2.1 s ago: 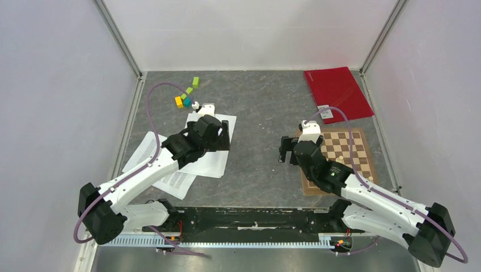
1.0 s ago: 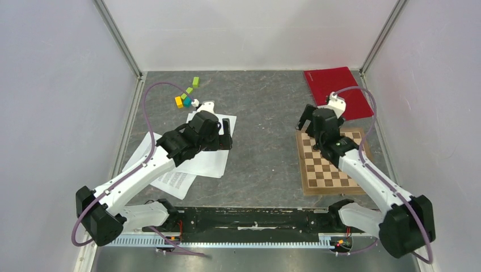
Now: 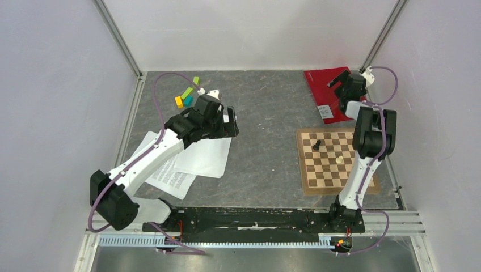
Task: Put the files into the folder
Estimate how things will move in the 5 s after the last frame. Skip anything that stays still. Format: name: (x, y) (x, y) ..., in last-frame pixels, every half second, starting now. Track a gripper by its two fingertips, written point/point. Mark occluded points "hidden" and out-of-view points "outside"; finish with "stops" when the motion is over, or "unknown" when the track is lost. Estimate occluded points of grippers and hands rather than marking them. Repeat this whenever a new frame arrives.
red folder: (339, 95) (339, 95) (339, 95) (335, 95) (323, 98) (296, 103) (269, 110) (249, 117) stops
robot's left gripper: (217, 133)/(237, 131) (217, 133)/(236, 130) (218, 131)/(236, 127) (220, 132)/(237, 128) (220, 131)/(237, 126) (218, 133)/(235, 128) (215, 136)/(231, 127) (210, 142)/(225, 133) (213, 101)/(227, 92) (217, 87)/(230, 80) (218, 98)/(228, 91)
robot's right gripper: (333, 82)/(346, 94) (343, 70)/(359, 80) (351, 79)/(366, 88) (346, 77)/(361, 87) (335, 77)/(349, 87) (305, 82)/(320, 90) (272, 97)/(287, 102) (259, 113)/(276, 115) (248, 139)/(265, 142) (234, 156)/(248, 160) (232, 154)/(244, 159)

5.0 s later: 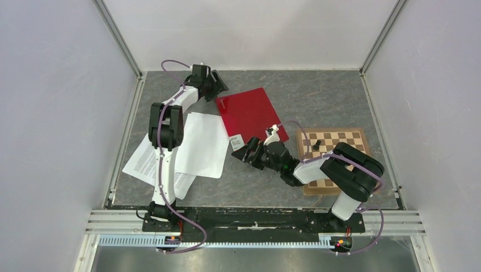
red folder: (252, 119) (253, 122) (255, 125) (254, 122) (253, 117) (251, 112) (250, 107) (247, 104) (247, 102) (247, 95) (250, 106)
robot's left gripper: (218, 97)/(228, 89) (218, 103)/(227, 97) (218, 104)/(227, 99) (219, 104)/(225, 99) (220, 102)/(222, 101) (220, 101)/(220, 101) (222, 101)/(222, 101) (223, 102)/(223, 102) (225, 102)/(225, 102) (220, 89)/(226, 81) (216, 77)/(225, 67)
robot's right gripper: (232, 154)/(244, 159) (240, 155)/(251, 162) (244, 151)/(252, 160) (243, 148)/(250, 158) (237, 142)/(246, 148) (239, 137)/(248, 139) (238, 130)/(245, 132) (242, 126)/(246, 128) (245, 126)/(245, 126) (247, 126)/(247, 126) (247, 134)/(247, 134)

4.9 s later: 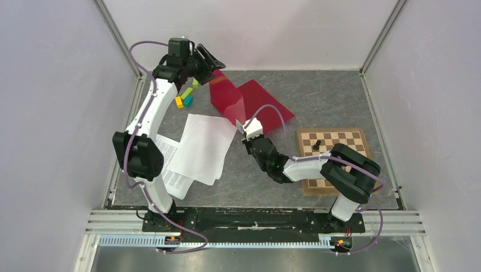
red folder: (249, 105) (254, 109) (250, 108) (257, 106) (254, 104) (254, 109) (240, 118) (238, 136) (251, 148) (250, 155) (250, 159)
wooden chessboard: (337, 161) (337, 161) (337, 161) (337, 161) (337, 161) (337, 161) (337, 161) (337, 161) (347, 161) stops
black chess piece: (317, 144) (317, 144) (317, 144) hidden hidden (317, 144) hidden (317, 144) (326, 146) stops
robot's left gripper: (216, 76)/(224, 66) (215, 88)/(215, 87) (218, 93)/(218, 93) (223, 90)/(223, 90) (219, 91)/(219, 91) (214, 106)/(214, 106) (206, 107)/(206, 107) (204, 123)/(204, 123) (215, 134)/(215, 134) (203, 142)/(212, 141) (198, 122)/(208, 121)
robot's right gripper: (247, 133)/(247, 133) (247, 136)/(249, 135) (236, 155)/(253, 138) (250, 129)/(269, 119) (253, 124)/(271, 119) (252, 124)/(268, 119) (260, 131)/(275, 128) (280, 153)/(290, 153) (296, 156)/(306, 158) (299, 158)/(310, 159) (273, 154)/(284, 153)

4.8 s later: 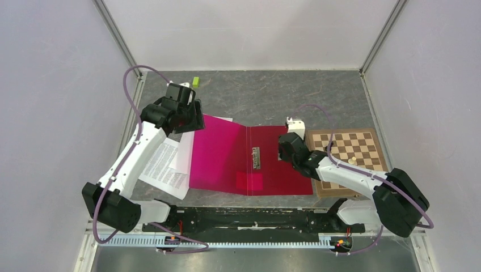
robot's left gripper: (190, 129)/(204, 127) (221, 146)/(221, 146) (238, 145)/(249, 143) (242, 144)/(259, 143) (240, 144)/(256, 142) (240, 145)/(256, 142) (239, 145)/(256, 140) (239, 145)/(255, 140) stops
robot's right gripper: (281, 150)/(293, 150) (260, 163)/(271, 160) (259, 166)/(268, 162) (266, 168)/(276, 166) (259, 163)/(268, 161) (251, 160)/(256, 159) (259, 170)/(263, 169) (255, 166)/(258, 165) (253, 165)/(256, 165) stops

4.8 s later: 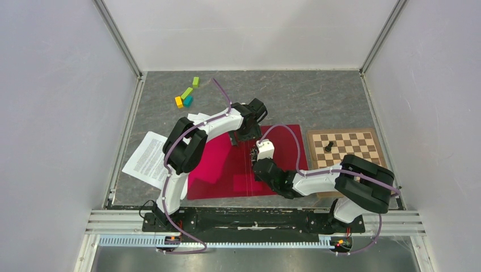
red folder: (247, 162) (248, 162) (249, 162) (249, 162) (249, 162) (249, 162) (249, 162) (249, 162) (249, 162) (247, 156) (248, 138)
robot's left gripper: (237, 147)/(253, 142) (236, 147)/(252, 143) (236, 148)/(251, 143) (235, 148)/(251, 143) (235, 147)/(251, 143) (237, 136)/(255, 133) (209, 119)/(228, 114) (188, 132)/(208, 125) (187, 136)/(206, 127) (188, 138)/(207, 130) (184, 137)/(203, 128)
robot's right gripper: (253, 166)/(254, 166) (254, 166)/(254, 166) (255, 166)/(255, 166) (257, 166)/(257, 166) (263, 167)/(264, 167) (253, 155)/(261, 152) (251, 161)/(254, 159) (245, 134)/(249, 132) (251, 146)/(261, 142) (252, 153)/(255, 152) (252, 126)/(253, 125)

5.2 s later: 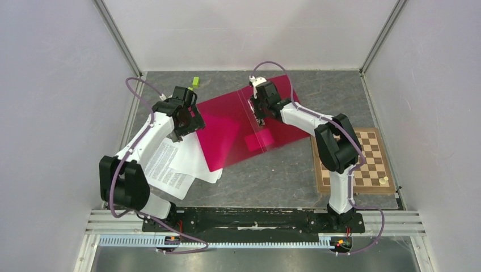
red folder: (252, 122) (264, 109) (264, 116) stops
robot's left gripper: (182, 138)/(200, 129) (174, 138)/(190, 129) (166, 155)/(182, 145) (171, 149)/(187, 139) (178, 131)/(193, 124) (179, 133)/(194, 127) (179, 139)/(192, 133) (183, 142)/(195, 136) (187, 147)/(197, 141) (187, 150)/(197, 145) (186, 150)/(196, 145)
robot's right gripper: (257, 113)/(259, 112) (272, 102)/(273, 101) (273, 107)/(277, 105) (256, 130)/(272, 127) (224, 160)/(238, 157) (212, 170)/(227, 168) (200, 170)/(214, 168) (196, 169)/(211, 166) (196, 165)/(210, 166) (206, 162)/(218, 167) (209, 164)/(211, 164)

